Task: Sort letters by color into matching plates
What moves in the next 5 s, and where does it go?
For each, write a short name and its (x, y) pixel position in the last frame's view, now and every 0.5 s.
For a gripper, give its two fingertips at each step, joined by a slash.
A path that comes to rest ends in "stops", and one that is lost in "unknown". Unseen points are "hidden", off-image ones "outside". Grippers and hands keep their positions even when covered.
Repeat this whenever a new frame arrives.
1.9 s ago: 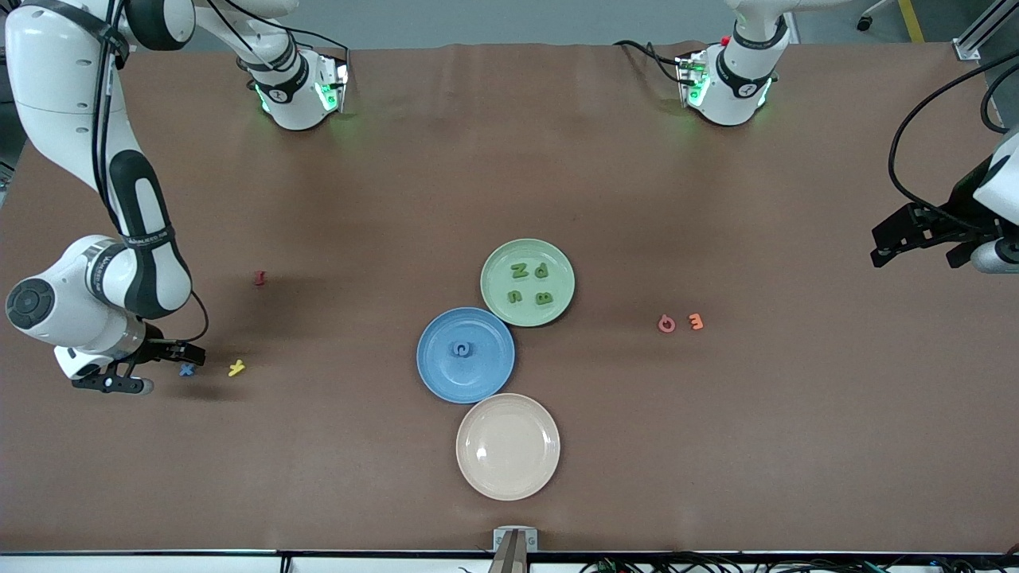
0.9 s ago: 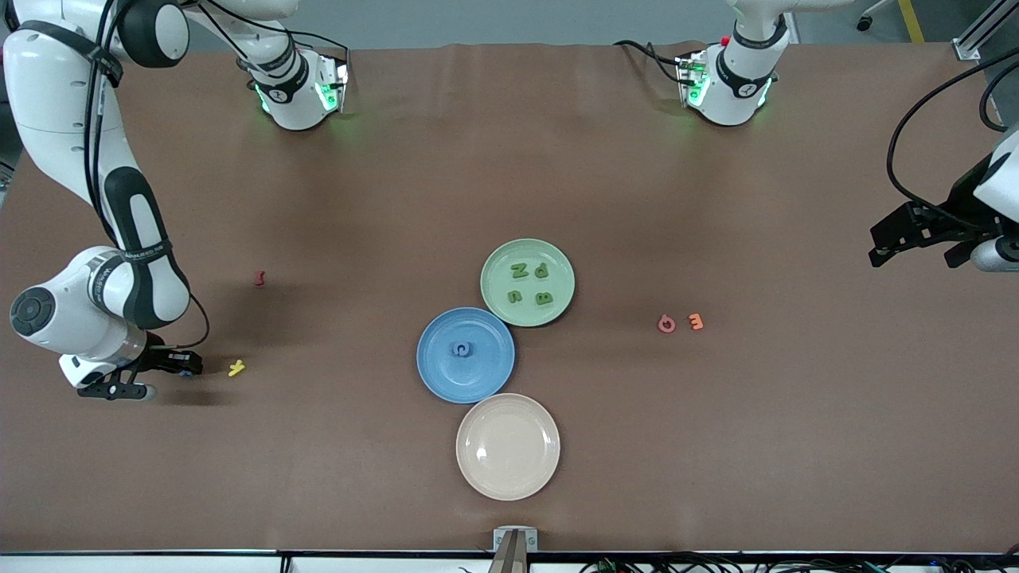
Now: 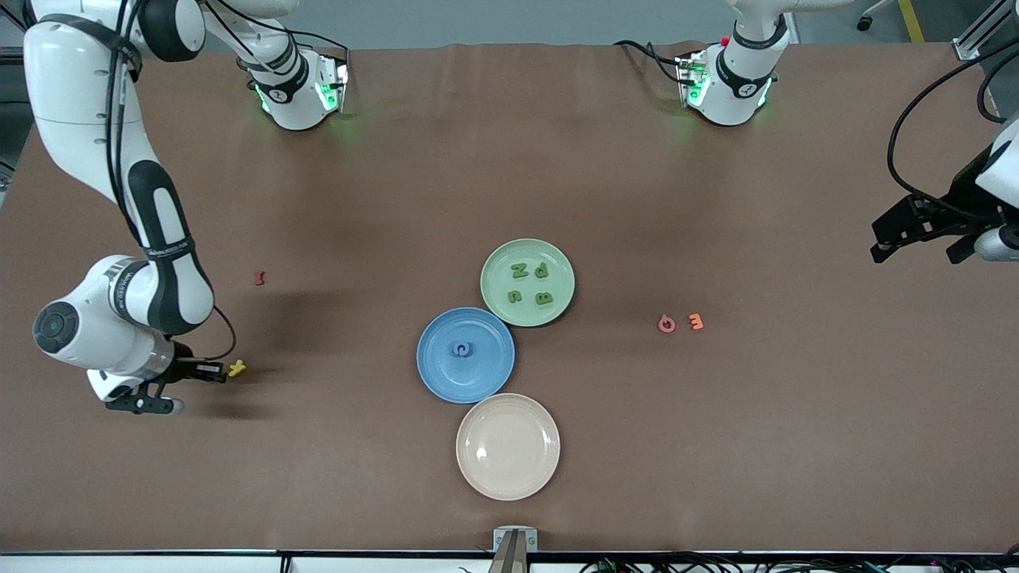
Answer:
robot's left gripper: (876, 258)/(947, 257) (873, 235)/(943, 235) (875, 231)/(946, 230) stops
robot's right gripper: (213, 378)/(224, 378) (305, 371)/(316, 375) (400, 346)/(410, 353) (445, 343)/(454, 350) (455, 349)/(464, 356) (456, 347)/(465, 355) (457, 345)/(467, 352) (447, 340)/(471, 359) (429, 344)/(462, 370) (329, 358)/(372, 374) (206, 341)/(258, 346)

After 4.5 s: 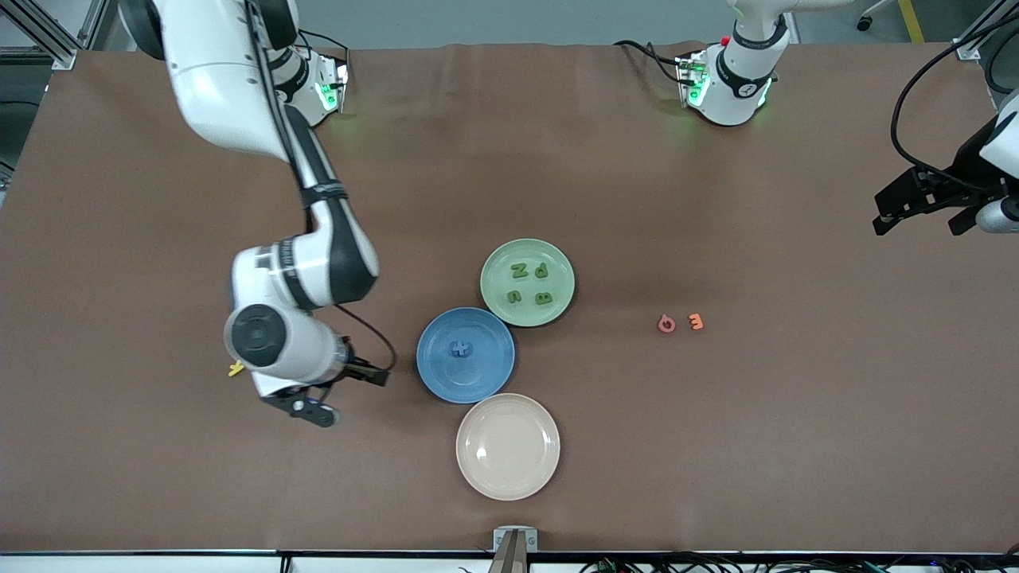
robot's right gripper: (330, 358)/(374, 374) (207, 341)/(259, 347) (94, 324)/(153, 326) (62, 319)/(125, 321) (70, 318)/(133, 319) (57, 282)/(118, 282) (41, 263)/(101, 262) (44, 233)/(106, 231) (30, 207)/(96, 205) (25, 193)/(91, 191) (30, 191)/(96, 189)

